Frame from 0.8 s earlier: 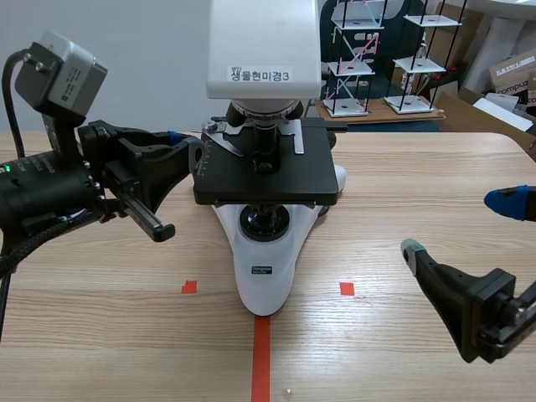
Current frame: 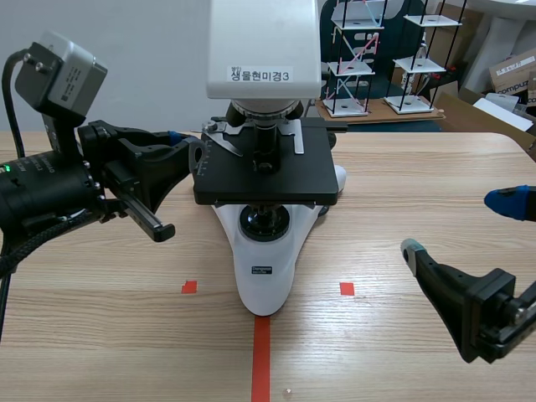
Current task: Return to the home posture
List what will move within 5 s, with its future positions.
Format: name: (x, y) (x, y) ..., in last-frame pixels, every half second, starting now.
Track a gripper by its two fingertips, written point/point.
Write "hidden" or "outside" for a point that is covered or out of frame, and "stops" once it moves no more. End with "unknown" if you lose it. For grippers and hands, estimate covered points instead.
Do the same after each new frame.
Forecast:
left gripper: (192, 141)/(201, 145) (192, 141)/(201, 145) (192, 141)/(201, 145) (192, 141)/(201, 145) (192, 140)/(201, 145) (155, 152)/(172, 163) (60, 199)/(99, 226) (0, 227)/(50, 267) (0, 199)/(50, 241) (0, 190)/(61, 230) (0, 191)/(61, 230)

